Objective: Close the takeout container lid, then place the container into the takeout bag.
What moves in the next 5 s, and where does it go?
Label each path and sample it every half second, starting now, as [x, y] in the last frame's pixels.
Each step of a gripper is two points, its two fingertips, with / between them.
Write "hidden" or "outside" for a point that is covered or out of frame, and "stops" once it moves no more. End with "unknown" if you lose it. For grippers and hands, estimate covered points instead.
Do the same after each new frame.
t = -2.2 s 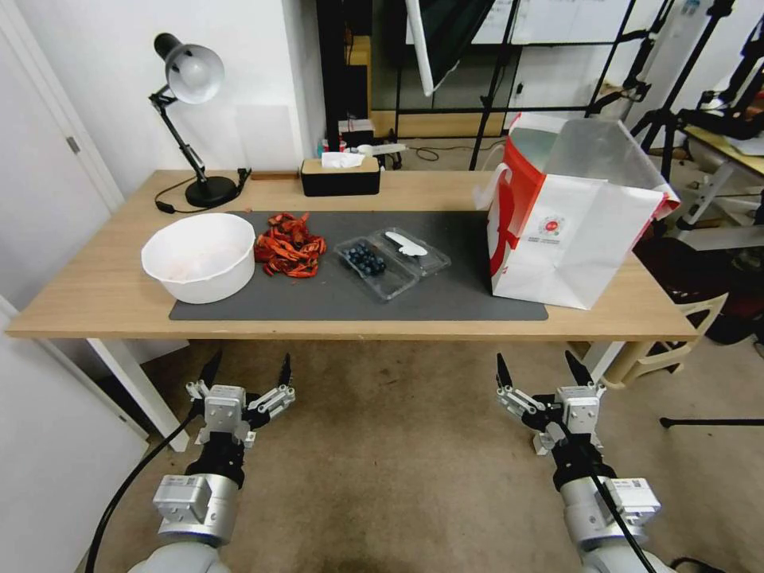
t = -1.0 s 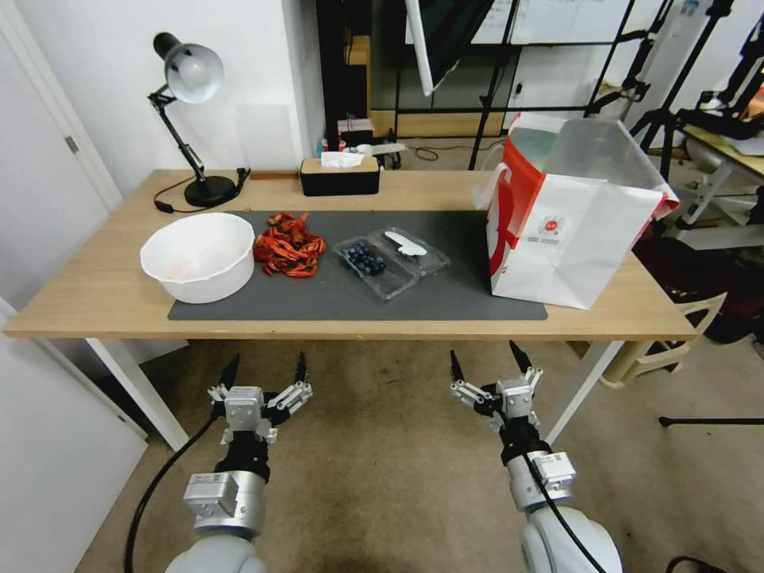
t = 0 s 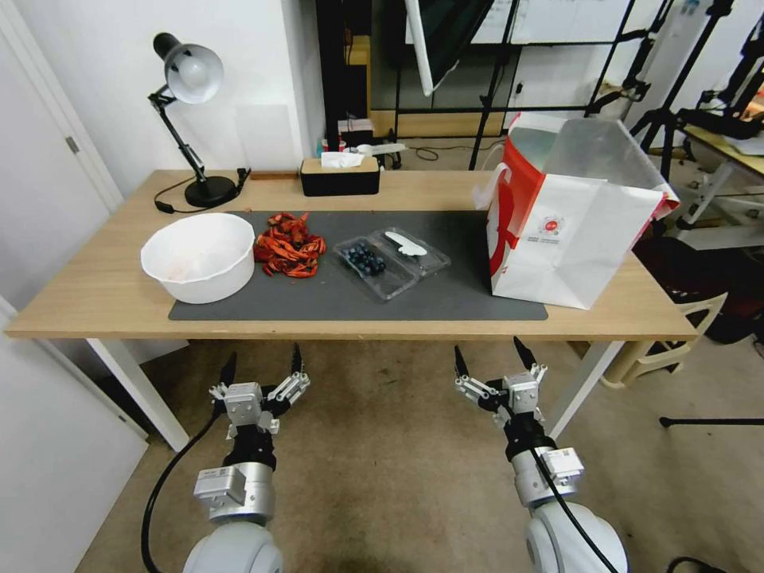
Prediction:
clear plastic blueberry container: [392, 263] [392, 263] [392, 263] [392, 263] [392, 263] [391, 263] [390, 263] [387, 264] [383, 265] [379, 267] [376, 270]
robot's right gripper: [512, 340]/[456, 349] [507, 339]/[451, 349] [491, 320]/[439, 325] [473, 304]/[429, 301] [435, 289]/[405, 268] [417, 286]/[388, 266] [409, 282]/[378, 262] [402, 276]/[371, 257] [392, 280]/[361, 263] [382, 284]/[350, 267] [372, 293]/[338, 276]

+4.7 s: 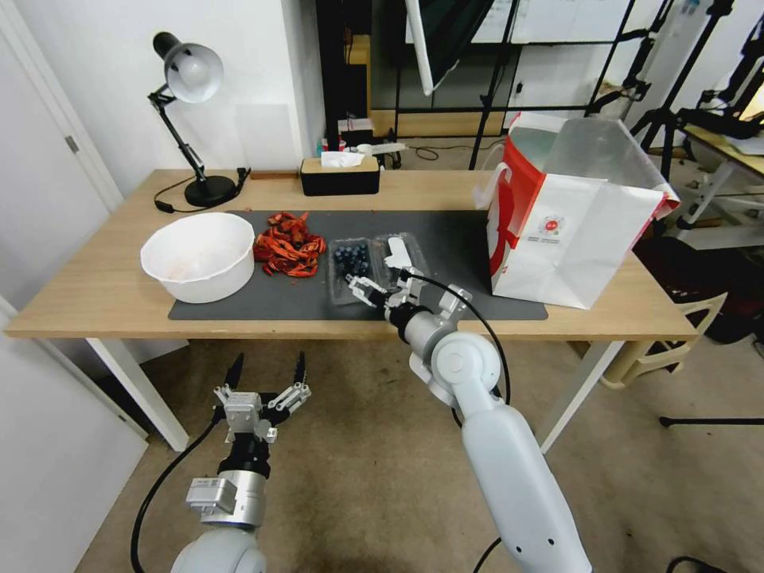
robot's right gripper: [378, 287]/[346, 270] [372, 297]/[339, 280] [386, 297]/[350, 284] [476, 293]/[424, 303] [503, 372]/[448, 381] [495, 373]/[441, 384] [487, 369]/[433, 380] [436, 336]/[404, 321] [397, 299]/[387, 265] [388, 303]/[379, 266] [389, 304]/[378, 267]

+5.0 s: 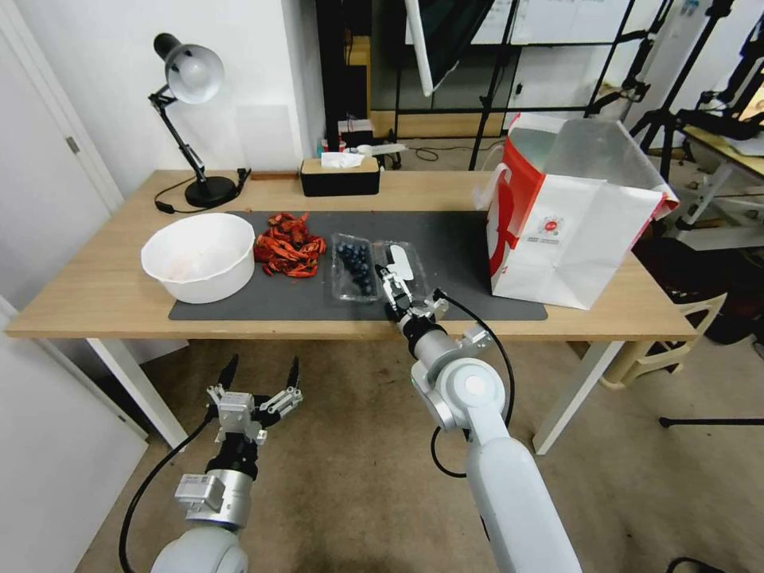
clear plastic blueberry container: [378, 270] [380, 269] [377, 263] [367, 263] [361, 270] stops
robot's left gripper: [239, 356]/[296, 358] [238, 357]/[295, 359] [238, 358]/[295, 359] [237, 361]/[294, 362] [238, 362]/[295, 363] [244, 344]/[298, 341] [270, 300]/[302, 280] [310, 276]/[336, 252] [318, 284]/[348, 264] [337, 287]/[365, 266] [354, 281]/[367, 271]
robot's right gripper: [389, 304]/[378, 267] [403, 290]/[388, 256] [414, 267]/[381, 245] [376, 249]/[336, 247] [352, 274]/[330, 250] [352, 273]/[341, 261] [355, 274]/[355, 274] [356, 276]/[356, 276] [360, 280]/[360, 280] stops

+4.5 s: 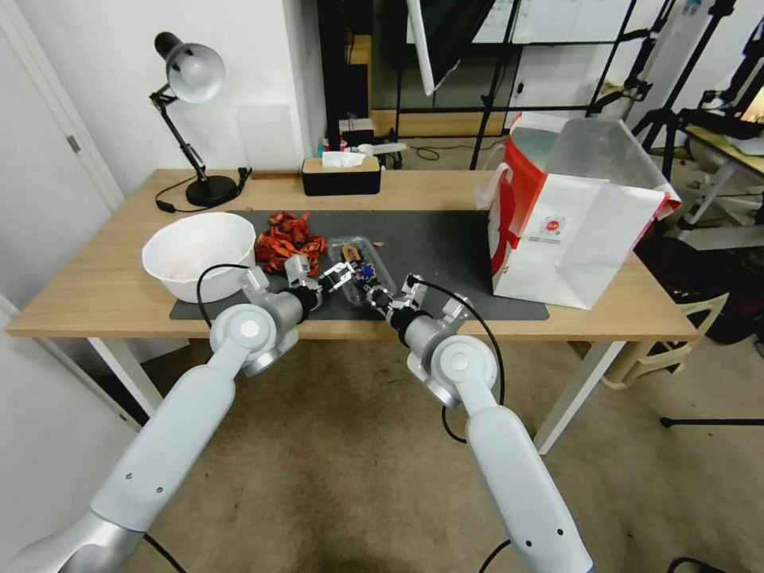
clear plastic blueberry container: [362, 271] [365, 270] [368, 268] [370, 263] [371, 241] [381, 205] [431, 92] [548, 48] [618, 100] hidden hidden
robot's left gripper: [337, 287]/[365, 266] [354, 281]/[367, 271] [357, 272]/[357, 272] [356, 265]/[356, 265] [342, 247]/[343, 247] [368, 204]/[369, 204] [430, 86]/[430, 86] [546, 47]/[546, 47] [601, 107]/[603, 108] [564, 104]/[594, 119] [474, 103]/[528, 125]
robot's right gripper: [361, 284]/[361, 284] [361, 285]/[361, 285] [364, 286]/[364, 286] [423, 269]/[423, 269] [457, 306]/[436, 310] [471, 338]/[422, 346] [468, 339]/[416, 347] [465, 345]/[414, 353] stops

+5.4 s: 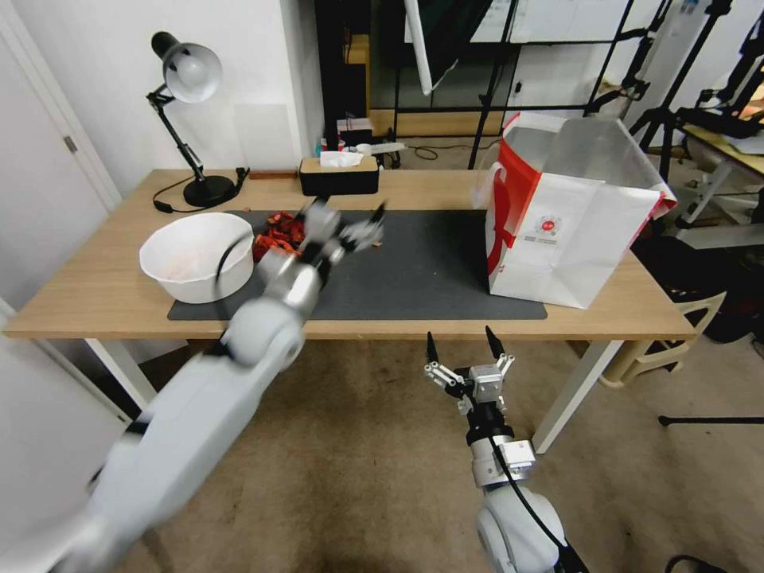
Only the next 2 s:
robot's left gripper: [322, 201]/[372, 216] [232, 283]/[288, 289] [218, 327]/[276, 327] [232, 331]/[288, 332] [232, 330]/[289, 332]
robot's right gripper: [486, 328]/[431, 334] [497, 327]/[440, 332] [498, 337]/[442, 340] stops

